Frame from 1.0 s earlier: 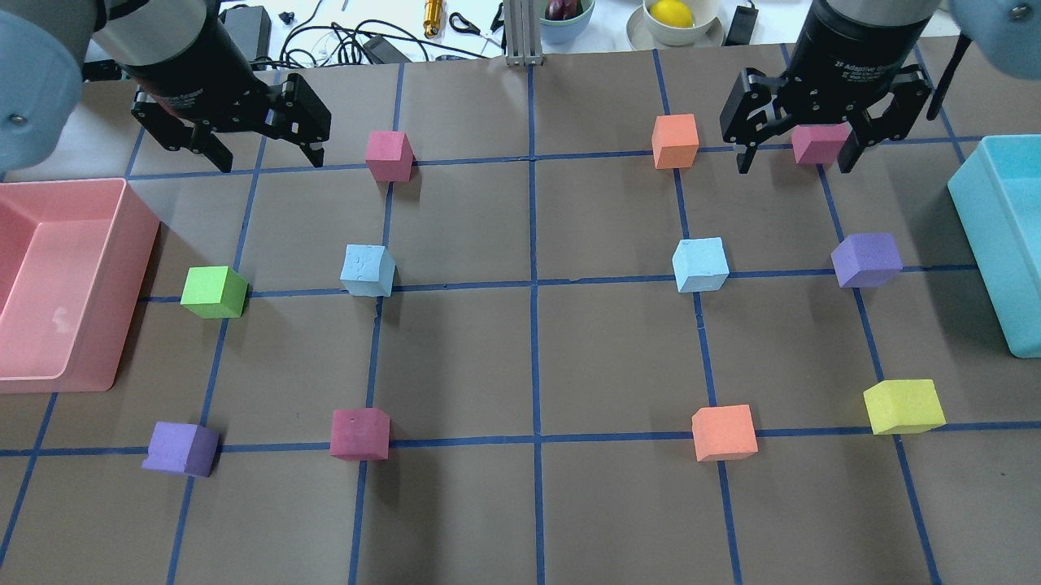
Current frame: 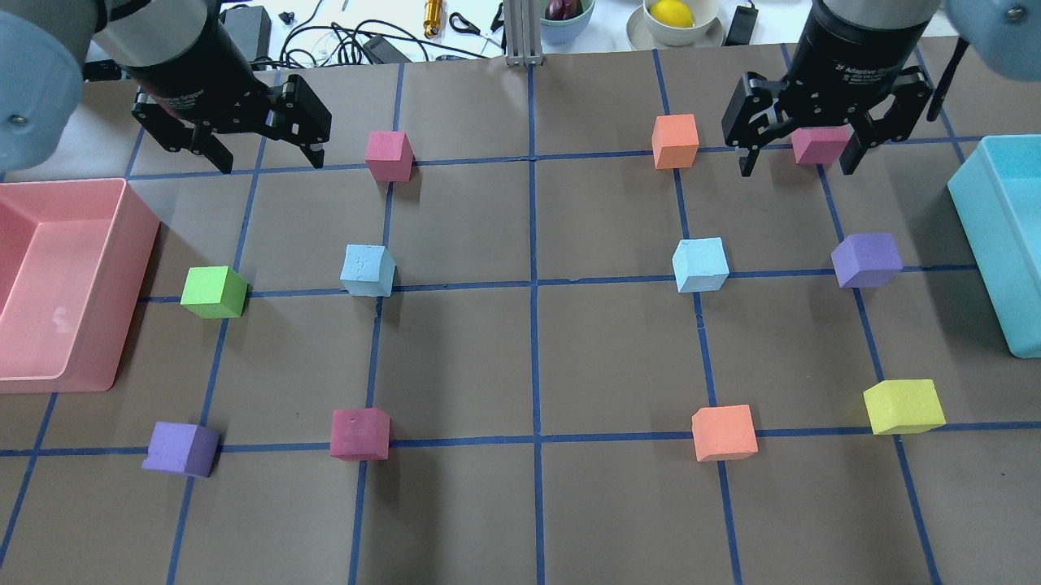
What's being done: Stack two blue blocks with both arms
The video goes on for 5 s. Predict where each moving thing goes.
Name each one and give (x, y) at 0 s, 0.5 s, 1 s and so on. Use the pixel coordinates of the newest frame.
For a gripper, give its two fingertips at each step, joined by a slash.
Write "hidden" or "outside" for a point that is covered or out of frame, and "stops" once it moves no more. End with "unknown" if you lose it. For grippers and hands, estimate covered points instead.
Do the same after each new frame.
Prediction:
light blue block: (699, 263) (699, 263) (699, 263) (699, 263) (699, 263) (699, 263) (699, 263) (697, 263) (659, 265) (576, 342) (556, 360)
robot's left gripper: (234, 167)/(318, 161) (235, 168)/(318, 162) (235, 169)/(318, 164) (237, 171)/(319, 166) (250, 202)/(330, 196) (294, 242)/(361, 238) (324, 260)/(383, 258) (332, 260)/(388, 258) (336, 266)/(392, 264) stops
robot's right gripper: (746, 170)/(839, 169) (745, 168)/(836, 166) (721, 168)/(801, 167) (692, 196)/(758, 191) (681, 235)/(741, 230) (676, 254)/(734, 249) (674, 260)/(729, 256) (684, 256)/(718, 254) (625, 269)/(662, 268) (554, 336)/(592, 336) (533, 358)/(570, 358)

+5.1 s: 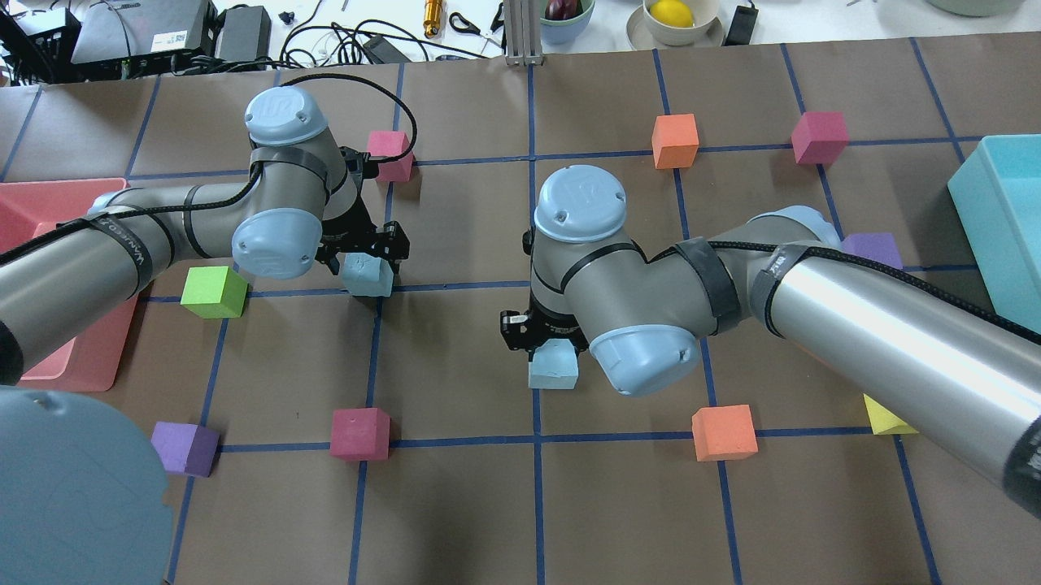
light blue block: (553, 362) (547, 375) (541, 381) stops
light blue block: (368, 270) (368, 270) (365, 267) (361, 263) (393, 278) (443, 302) (516, 342) (533, 354) (533, 364) stops
robot's left gripper: (340, 272)/(395, 270) (346, 273)/(391, 273) (352, 257)/(384, 258) (346, 256)/(380, 257) (365, 273)/(398, 274) (441, 310)/(476, 310) (503, 345)/(538, 342) (517, 356)/(551, 354) (511, 370)/(545, 370) (512, 375)/(548, 374) (493, 356)/(560, 353)
robot's right gripper: (531, 362)/(568, 362) (526, 375)/(563, 373) (519, 380)/(556, 379) (505, 369)/(566, 368) (535, 320)/(600, 319) (608, 267)/(678, 262) (668, 218)/(744, 216) (707, 186)/(790, 188) (721, 167)/(806, 170) (727, 160)/(813, 164) (727, 161)/(814, 165)

